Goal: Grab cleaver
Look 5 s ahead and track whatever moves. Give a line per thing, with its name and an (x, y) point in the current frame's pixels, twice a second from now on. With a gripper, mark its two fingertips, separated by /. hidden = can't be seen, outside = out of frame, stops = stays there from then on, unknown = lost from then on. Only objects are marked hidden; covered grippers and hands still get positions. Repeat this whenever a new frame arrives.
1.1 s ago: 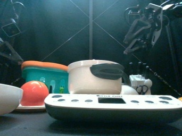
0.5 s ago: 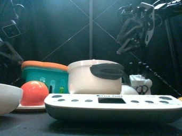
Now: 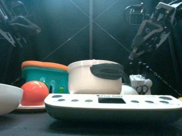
left gripper: (40, 30)/(38, 32) (49, 33)/(47, 35) (54, 47)/(52, 50) (63, 50)/(59, 54) (65, 51)/(61, 55) (65, 52)/(61, 56) (65, 52)/(61, 56) (64, 54)/(60, 58) (63, 56)/(58, 60) stops
right gripper: (131, 50)/(130, 59) (135, 50)/(135, 58) (149, 48)/(150, 55) (150, 56)/(153, 60) (146, 58)/(153, 61) (136, 54)/(143, 58) (127, 54)/(135, 58) (125, 63)/(134, 64) (126, 70)/(136, 71) (127, 72)/(134, 72) (128, 71)/(132, 71)

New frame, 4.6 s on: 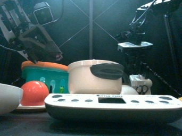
toy cleaver with black handle: (133, 78) (132, 77) (131, 76) (131, 77) (130, 76) (127, 75) (123, 75) (121, 72) (124, 65) (126, 61) (127, 53)
white knife block with utensils: (140, 87) (139, 87) (138, 87) (137, 87) (137, 86) (133, 86) (128, 87) (125, 87) (124, 87) (122, 87) (122, 87)
left gripper: (62, 56)/(58, 60) (62, 57)/(58, 61) (61, 58)/(57, 62) (61, 58)/(57, 62) (61, 58)/(57, 62) (60, 59)/(56, 63) (60, 59)/(55, 63) (59, 59)/(55, 63) (59, 59)/(55, 63) (59, 59)/(55, 63) (63, 53)/(59, 57)
right gripper: (128, 72)/(133, 72) (128, 71)/(132, 71) (128, 70)/(131, 70) (129, 72)/(132, 72) (128, 71)/(131, 72) (125, 70)/(128, 71) (121, 69)/(124, 70) (119, 66)/(122, 67) (122, 59)/(124, 60) (123, 55)/(126, 56) (126, 45)/(129, 46)

